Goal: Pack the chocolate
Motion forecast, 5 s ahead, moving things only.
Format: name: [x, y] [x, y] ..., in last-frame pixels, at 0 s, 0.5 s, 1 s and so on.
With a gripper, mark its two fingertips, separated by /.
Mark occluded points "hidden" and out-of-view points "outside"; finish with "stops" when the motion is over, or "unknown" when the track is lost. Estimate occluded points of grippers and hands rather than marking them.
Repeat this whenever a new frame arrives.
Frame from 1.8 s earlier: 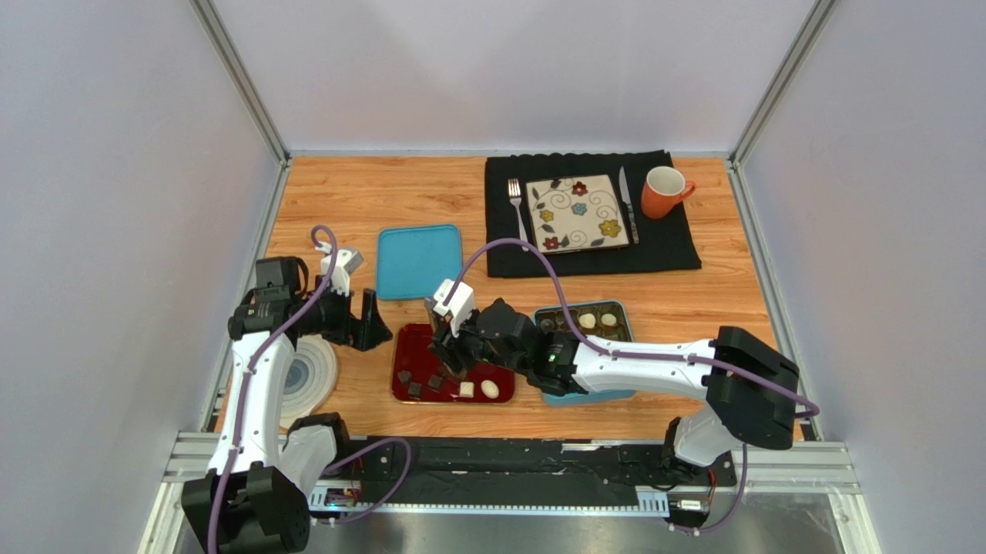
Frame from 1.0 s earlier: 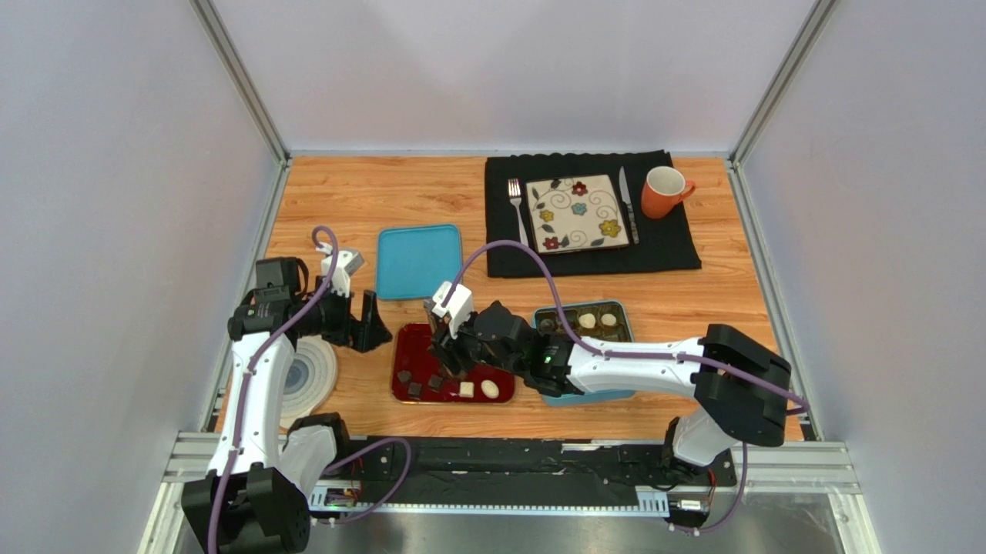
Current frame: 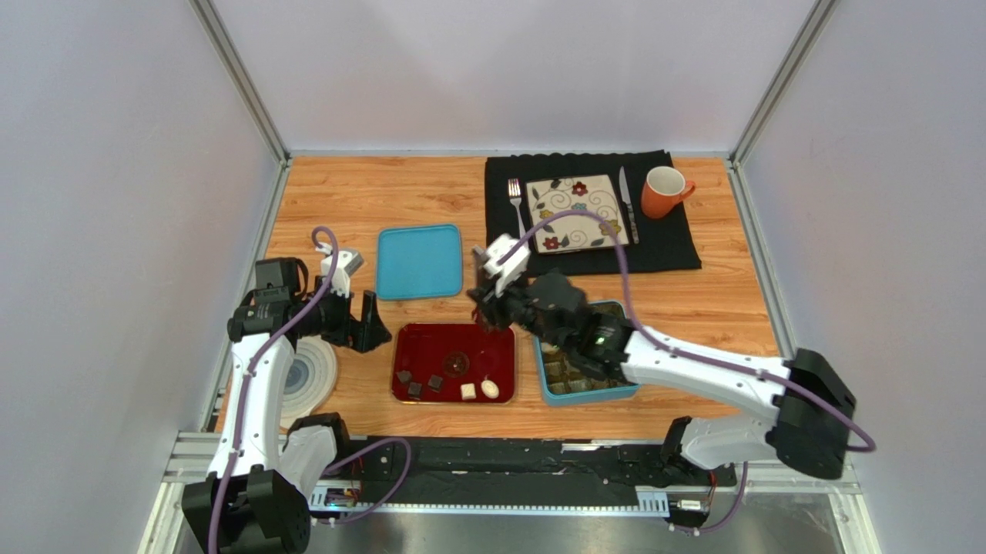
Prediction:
metal tongs: [481, 288] [571, 281] [602, 288] [601, 291] [590, 292] [493, 317] [441, 338] [427, 346] [427, 347] [430, 345] [462, 312]
dark chocolate piece: [484, 325] [567, 323] [591, 331] [592, 337] [592, 341] hidden [592, 342] [592, 342] [592, 342] [592, 342] hidden
dark square chocolate: [436, 382] [436, 382] [436, 382] [436, 382] [436, 382] [436, 382] [436, 382] [436, 382] [436, 382] [439, 380] [463, 347]
robot's right gripper: [469, 292]/[475, 285] [563, 277]/[571, 274] [590, 287]/[598, 285] [587, 293]/[602, 289] [573, 295]/[582, 291] [474, 322]/[480, 316] [423, 343]/[429, 335] [413, 353]/[423, 339] [411, 356]/[424, 339] [415, 349]/[424, 338] [449, 306]/[455, 301]

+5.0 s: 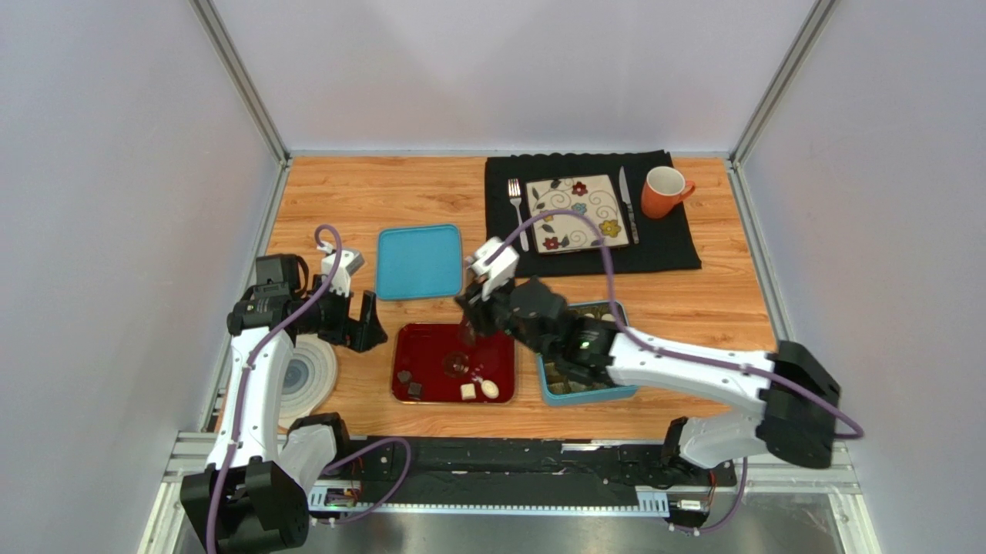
metal tongs: [470, 303] [606, 273] [622, 284] [622, 288] [625, 290] [624, 292] [576, 292] [487, 310] [420, 338] [412, 348] [410, 351]
dark square chocolate: [468, 339] [589, 305] hidden hidden [613, 334] [613, 334] hidden hidden [613, 334] stops
robot's right gripper: [458, 297]/[464, 291] [597, 262]/[606, 261] [622, 279]/[631, 279] [618, 285]/[626, 285] [621, 289]/[633, 290] [615, 290]/[632, 290] [571, 286]/[577, 284] [452, 312]/[457, 308] [402, 342]/[408, 334] [394, 352]/[405, 339] [390, 354]/[404, 338]

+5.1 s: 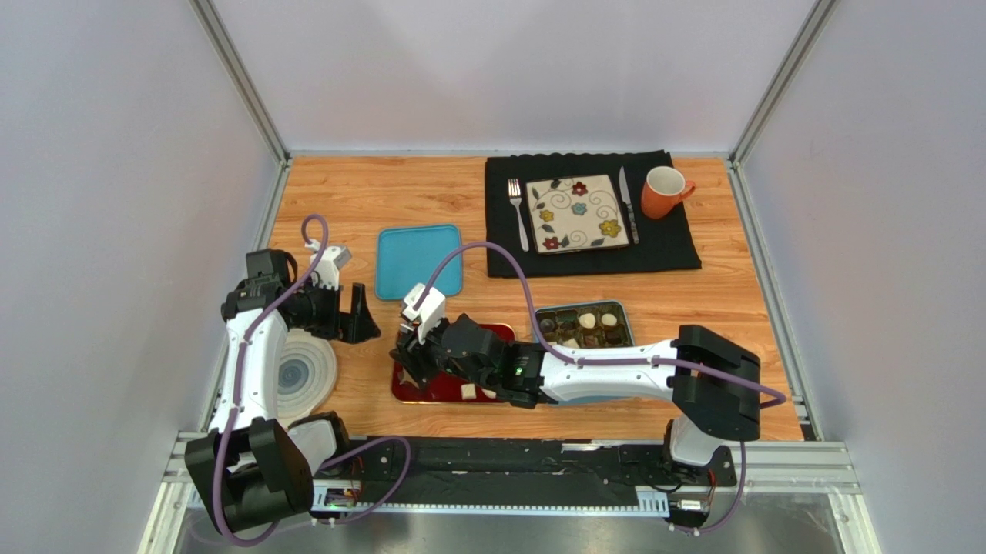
metal tongs: [410, 351] [416, 345] [476, 306] [550, 296] [575, 316] [574, 318] [529, 320] [449, 329] [414, 336] [404, 340] [402, 340]
dark square chocolate: [417, 388] [421, 385] [463, 340] [526, 327] [550, 350] [552, 360] hidden hidden hidden hidden hidden
robot's right gripper: [392, 351]/[405, 336] [399, 342]/[406, 335] [456, 278]/[464, 273] [541, 291]/[549, 286] [558, 309]/[566, 305] [553, 312]/[565, 306] [537, 303]/[542, 300] [427, 323]/[431, 319] [389, 329]/[395, 322] [386, 333]/[396, 321] [384, 336]/[395, 324]

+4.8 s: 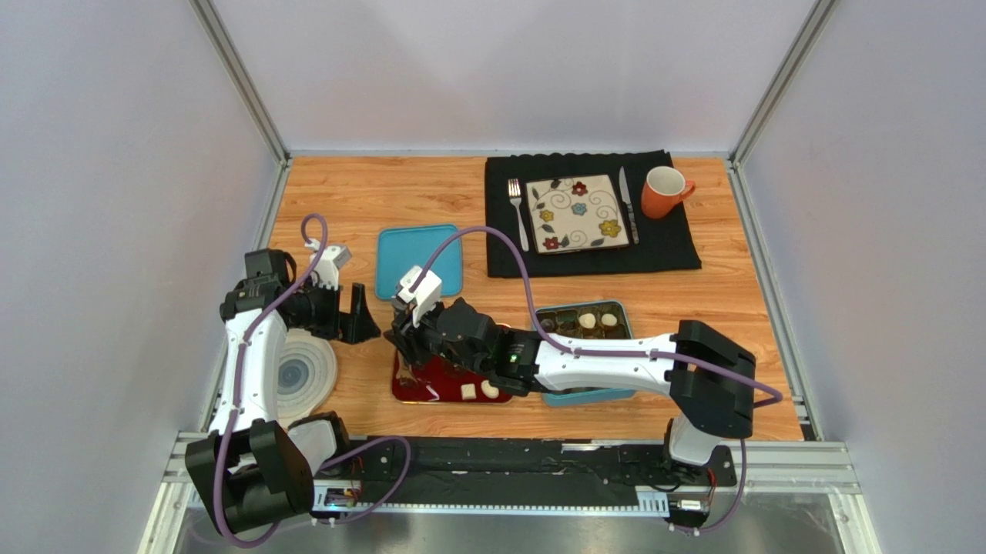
metal tongs: [404, 340] [401, 339] [401, 337] [439, 317] [532, 298] [588, 321] [599, 324] [584, 322] [537, 313] [479, 334] [466, 345]
dark rounded chocolate: [404, 379] [404, 379] [406, 376] [437, 353] [517, 332] [579, 364] [594, 367] [579, 374] [579, 374] hidden hidden
robot's right gripper: [385, 334]/[397, 322] [384, 338]/[395, 326] [383, 335]/[389, 329] [409, 308]/[415, 303] [522, 285]/[529, 281] [580, 308]/[587, 306] [583, 315]/[594, 311] [575, 309]/[585, 305] [520, 302]/[527, 298] [462, 323]/[471, 317] [447, 331]/[458, 323]

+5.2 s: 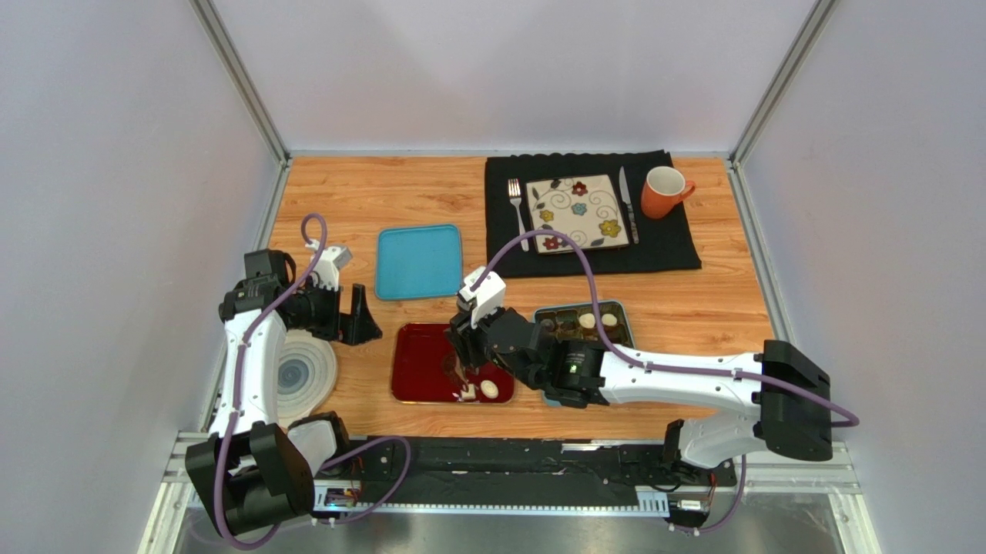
metal tongs: [462, 348] [462, 349] [465, 354] [490, 345] [557, 318] [607, 311] [615, 321] [604, 315] [585, 301] [530, 320] [500, 341]
white square chocolate: [467, 391] [467, 391] [468, 391] [489, 380] [539, 352] [590, 346] [606, 358] [601, 360] [597, 362] hidden hidden
robot's right gripper: [445, 333]/[458, 323] [446, 337]/[460, 327] [448, 344]/[461, 335] [452, 344]/[461, 338] [519, 284]/[529, 280] [597, 298]/[608, 296] [607, 307]/[619, 305] [595, 307]/[613, 304] [581, 300]/[588, 298] [504, 314]/[510, 311] [481, 327]/[494, 318]

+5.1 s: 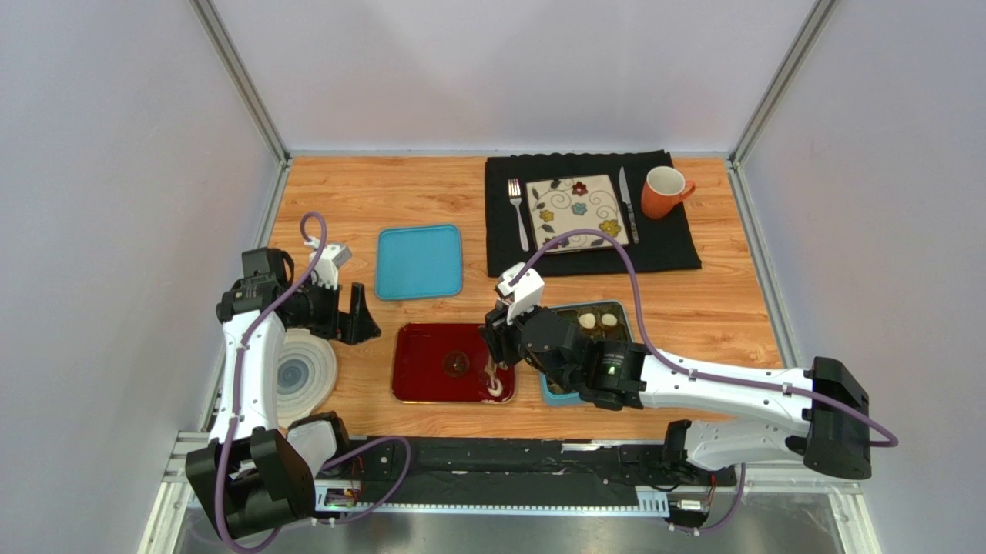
metal tongs: [496, 346] [497, 348] [500, 348] [554, 336] [628, 320] [642, 324] [640, 327] [663, 319] [671, 333] [665, 338] [669, 342]
white oval chocolate: [495, 386] [496, 385] [496, 386] [542, 373] [606, 354] [625, 358] [623, 377] stops
robot's left gripper: [348, 322]/[379, 331] [348, 323]/[379, 331] [348, 323]/[379, 332] [347, 323]/[379, 332] [348, 323]/[379, 331] [348, 323]/[379, 331] [348, 323]/[379, 331] [348, 323]/[379, 331] [349, 322]/[380, 331] [352, 311]/[382, 321] [355, 283]/[385, 306]
robot's right gripper: [479, 329]/[494, 320] [479, 331]/[495, 322] [482, 330]/[489, 326] [513, 290]/[521, 286] [622, 291]/[631, 290] [636, 300]/[645, 300] [632, 301]/[649, 300] [657, 293]/[664, 294] [687, 286]/[693, 288] [668, 295]/[673, 297] [669, 299]/[690, 308]

